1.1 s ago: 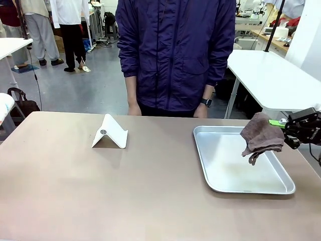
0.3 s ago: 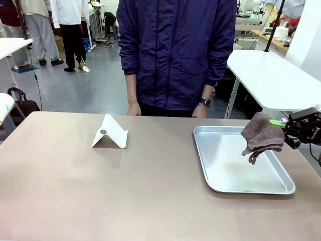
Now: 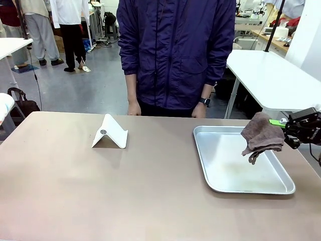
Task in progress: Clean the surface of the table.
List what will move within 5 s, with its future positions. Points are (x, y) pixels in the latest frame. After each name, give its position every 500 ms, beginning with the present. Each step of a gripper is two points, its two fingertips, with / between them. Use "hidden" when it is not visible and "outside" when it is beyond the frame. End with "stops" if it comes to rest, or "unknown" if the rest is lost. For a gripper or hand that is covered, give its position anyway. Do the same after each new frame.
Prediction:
pink lint roller with black handle: (2, 106) (2, 106) (6, 104) (70, 91) (109, 105) (108, 103) (109, 108) (112, 119) (113, 124) (114, 128) (113, 128)
brown cloth: (262, 136) (262, 137) (245, 134) (196, 125) (174, 135) (173, 134) (173, 143) (174, 147) stops
robot's left gripper: outside outside outside (51, 77)/(49, 83) (97, 91)/(94, 95) (96, 90)/(93, 94) (98, 95)/(95, 99) (104, 106)/(100, 109) (106, 114)/(102, 116) (107, 115)/(103, 117) (111, 111)/(95, 120)
robot's right gripper: (268, 125)/(269, 123) (268, 126)/(269, 124) (249, 124)/(250, 122) (197, 116)/(197, 114) (175, 126)/(175, 125) (174, 126)/(174, 125) (174, 135)/(174, 133) (175, 139)/(175, 138) (174, 140)/(173, 139) (173, 140)/(173, 139) (177, 145)/(172, 134)

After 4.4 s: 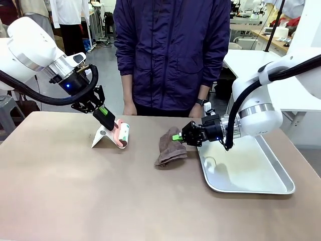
brown cloth: (172, 148) (173, 148) (174, 148) (175, 148) (179, 148) (183, 148) stops
robot's left gripper: (107, 115)/(103, 117) (111, 111)/(96, 120) (109, 109)/(95, 118) (103, 102)/(86, 114) (91, 100)/(75, 113) (78, 100)/(63, 114) (58, 106)/(46, 123) (16, 108)/(21, 132) outside/(8, 128) stops
robot's right gripper: (173, 140)/(173, 139) (176, 144)/(172, 135) (179, 145)/(173, 133) (179, 143)/(170, 130) (186, 137)/(168, 133) (204, 118)/(184, 116) (206, 129)/(191, 115) (241, 138)/(242, 115) (279, 149)/(288, 126) (273, 145)/(280, 122) (273, 145)/(281, 122)

